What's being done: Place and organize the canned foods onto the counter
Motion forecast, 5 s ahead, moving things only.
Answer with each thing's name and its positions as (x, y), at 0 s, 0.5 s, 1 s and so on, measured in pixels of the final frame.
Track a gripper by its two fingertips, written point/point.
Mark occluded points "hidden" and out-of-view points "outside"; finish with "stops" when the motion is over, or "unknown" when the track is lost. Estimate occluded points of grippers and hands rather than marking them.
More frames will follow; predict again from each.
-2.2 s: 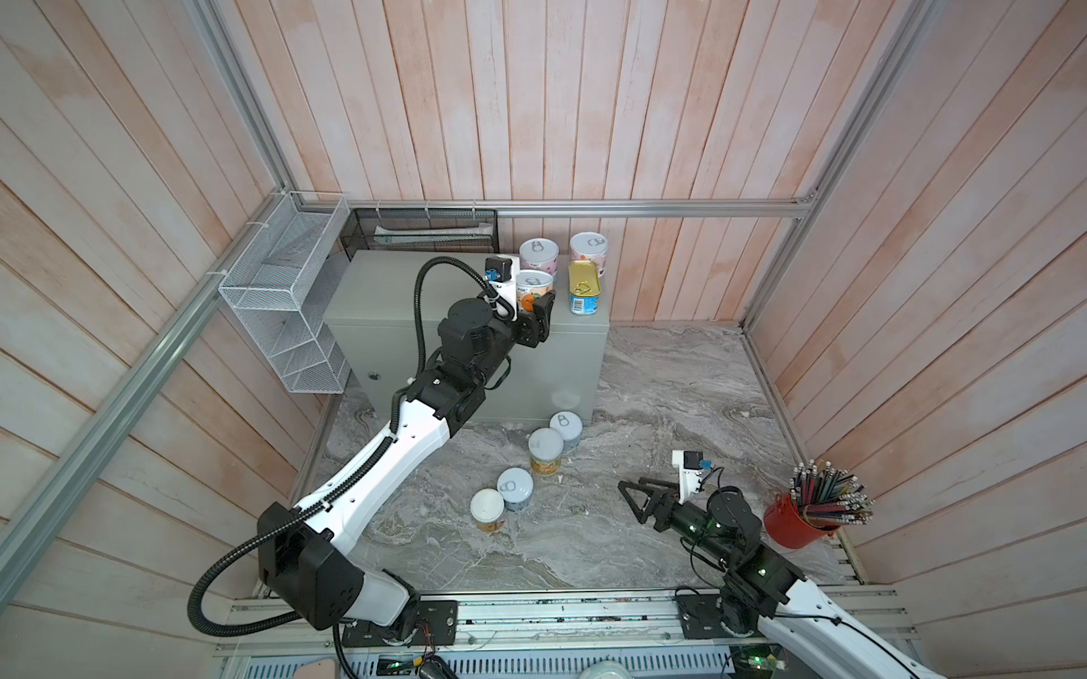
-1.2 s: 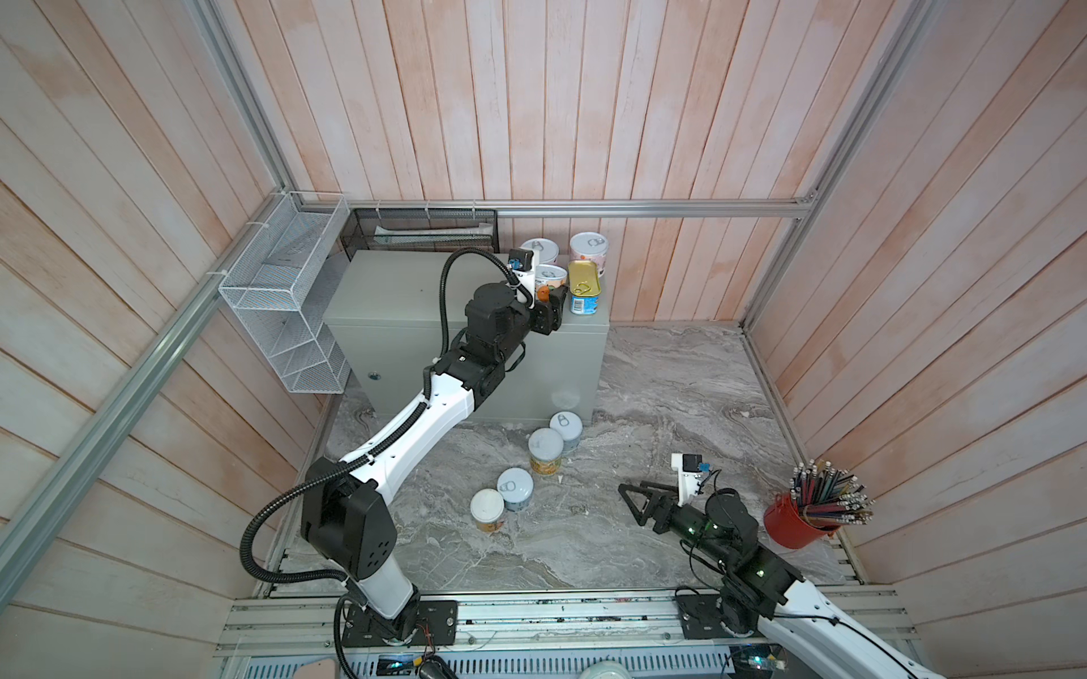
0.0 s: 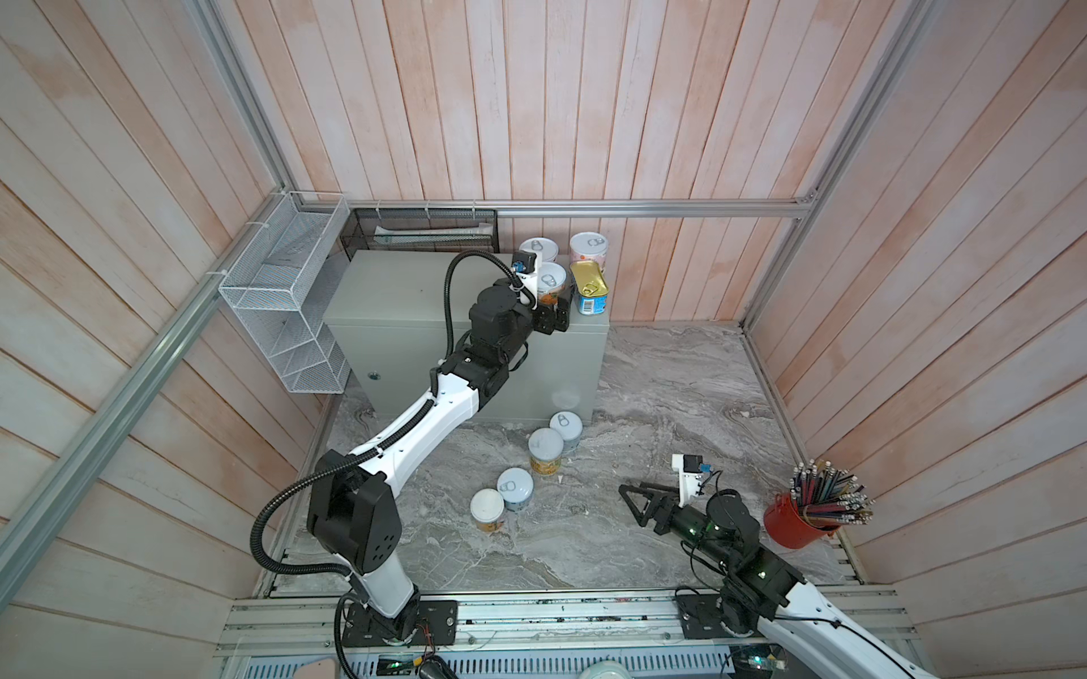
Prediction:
robot's left gripper: (528, 276)/(572, 288) (510, 286)/(556, 296) (480, 313)/(529, 319) (472, 375)/(520, 382) (475, 430)/(517, 438) (478, 442)/(519, 452) (470, 446)/(511, 454) stops
robot's right gripper: (622, 488)/(641, 484) (621, 489)/(639, 485) (619, 492)/(638, 489) (613, 488)/(635, 486) (583, 479)/(607, 475) (562, 458)/(588, 456) (544, 447)/(570, 445) (531, 441)/(562, 439) stops

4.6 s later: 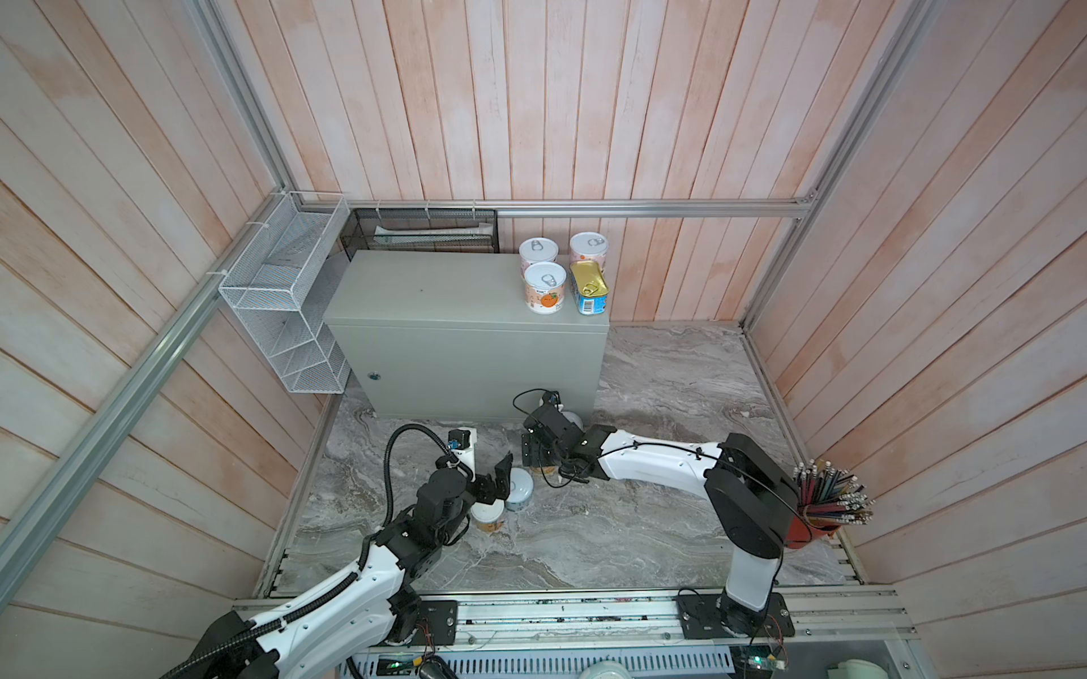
yellow and green can with white lid: (545, 452) (550, 447) (555, 443) (578, 457) (608, 480) (609, 481) (595, 487) (588, 489) stops
robot's left gripper: (470, 450)/(511, 457) (470, 450)/(511, 457) (473, 449)/(514, 456) (480, 451)/(519, 460) (492, 459)/(529, 470) (528, 466)/(559, 490) (559, 477)/(582, 516) (575, 473)/(596, 514) (586, 472)/(605, 514) stops
robot's right gripper: (525, 443)/(557, 440) (527, 442)/(556, 440) (534, 433)/(565, 431) (565, 447)/(595, 448) (598, 468)/(626, 473) (599, 471)/(627, 475) (585, 479)/(611, 478) (579, 483)/(603, 479) stops

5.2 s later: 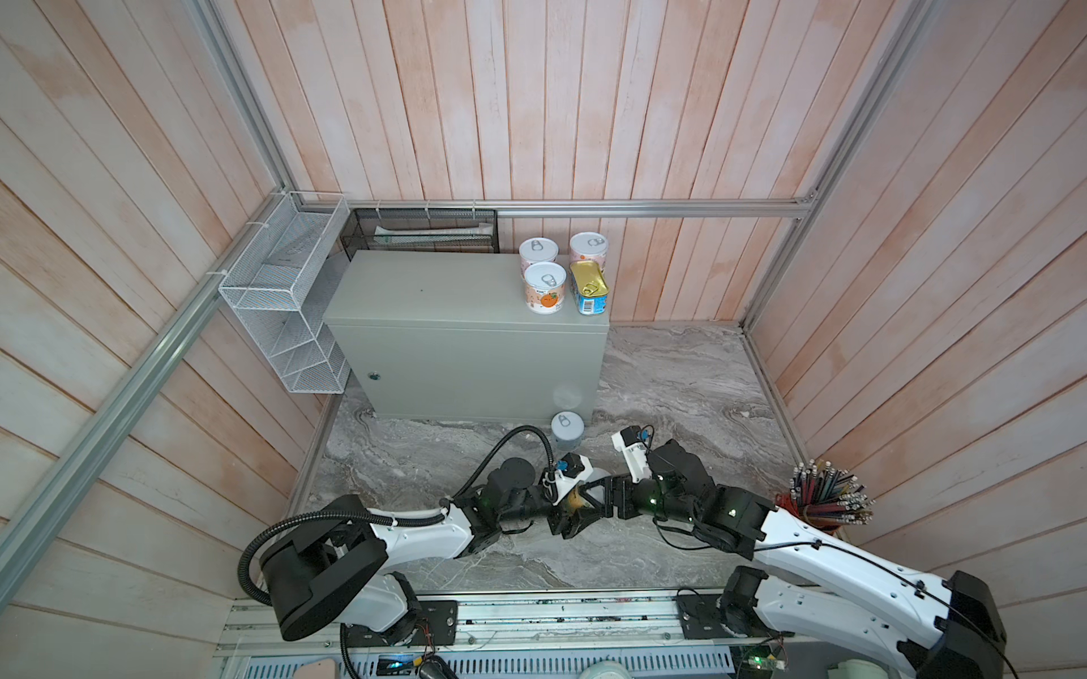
yellow and green can with white lid: (586, 494) (586, 494) (584, 492) (577, 496) (583, 484) (583, 425) (573, 362) (553, 279) (527, 235) (502, 246) (492, 260)
robot's left gripper: (591, 479)/(606, 513) (592, 480)/(606, 512) (590, 477)/(605, 508) (581, 479)/(598, 509) (578, 471)/(599, 498) (576, 418)/(603, 441) (554, 353)/(592, 373) (528, 269)/(571, 281) (504, 217)/(547, 225) (481, 245)/(519, 251) (469, 249)/(505, 253)
robot's right gripper: (580, 488)/(602, 483) (580, 488)/(603, 483) (582, 483)/(607, 478) (585, 476)/(610, 472) (608, 472)/(633, 470) (626, 481)/(645, 476) (629, 482)/(648, 477) (635, 484)/(653, 478) (634, 486)/(654, 481) (629, 487)/(652, 481) (624, 483)/(649, 479)

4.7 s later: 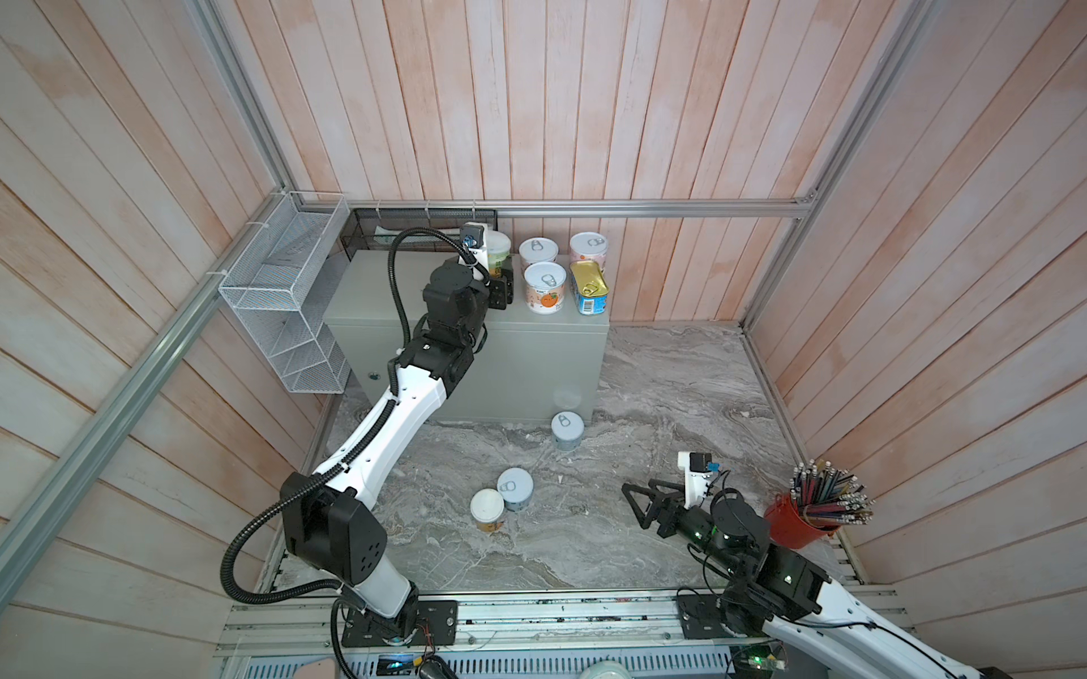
robot's left gripper: (471, 252)/(509, 257) (469, 255)/(504, 258) (472, 252)/(516, 258) (452, 268)/(499, 268) (438, 306)/(489, 303) (423, 373)/(472, 370) (435, 401)/(481, 401) (475, 437)/(517, 449) (487, 442)/(529, 456) stops
robot's right gripper: (625, 487)/(648, 482) (624, 481)/(648, 477) (613, 478)/(640, 474) (601, 470)/(630, 466) (589, 466)/(619, 459) (577, 465)/(608, 459) (570, 461)/(601, 459) (570, 456)/(600, 455) (570, 445)/(599, 447) (560, 436)/(590, 437) (553, 431)/(582, 430)

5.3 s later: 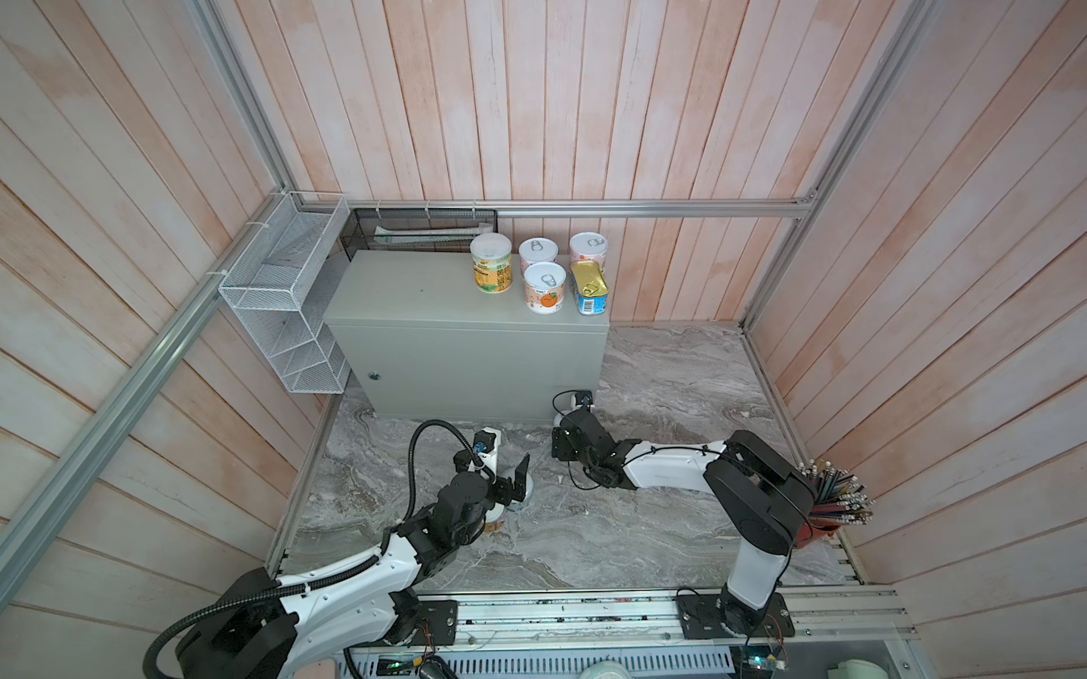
pale blue pull-tab can: (567, 429) (568, 429) (569, 429) (572, 430) (582, 436) (593, 450) (592, 463) (582, 473) (575, 478) stops
robot's left gripper: (486, 445)/(528, 457) (486, 445)/(528, 457) (488, 445)/(529, 457) (488, 446)/(530, 457) (500, 443)/(541, 458) (525, 447)/(560, 471) (545, 455)/(573, 489) (553, 462)/(578, 498) (558, 470)/(582, 507) stops
robot's right gripper: (555, 430)/(582, 430) (552, 428)/(581, 427) (553, 425)/(581, 425) (560, 429)/(588, 429) (568, 431)/(596, 433) (582, 452)/(609, 449) (576, 470)/(599, 459) (570, 482)/(589, 468) (566, 487)/(584, 473) stops

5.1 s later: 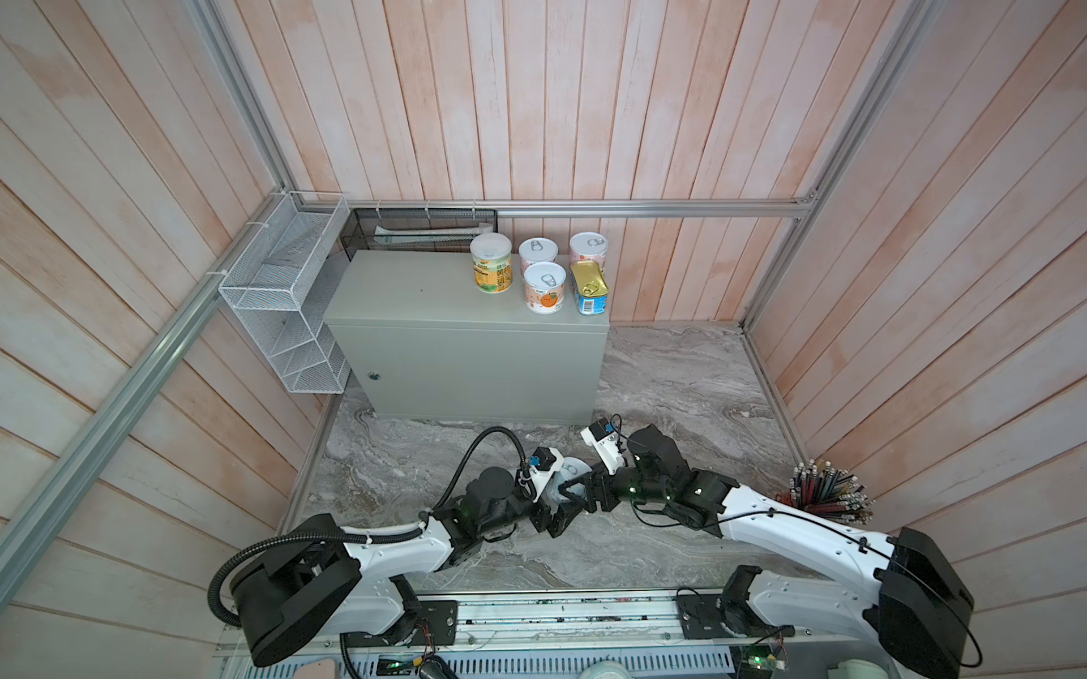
pale blue pull-tab can: (569, 480) (568, 480) (567, 480) (565, 478) (558, 470) (563, 448) (569, 414) (561, 377) (526, 341) (501, 310) (502, 296)
robot's left gripper: (560, 468)/(587, 502) (564, 473)/(584, 500) (563, 472)/(583, 498) (560, 470)/(581, 495) (550, 460)/(575, 482) (554, 443)/(581, 462) (557, 410)/(588, 428) (549, 373)/(583, 390) (508, 338)/(546, 348) (478, 307)/(517, 311) (482, 294)/(519, 297)
robot's right gripper: (560, 487)/(578, 474) (560, 488)/(577, 475) (560, 488)/(581, 471) (571, 487)/(594, 469) (594, 490)/(617, 473) (600, 500)/(623, 484) (610, 502)/(632, 485) stops

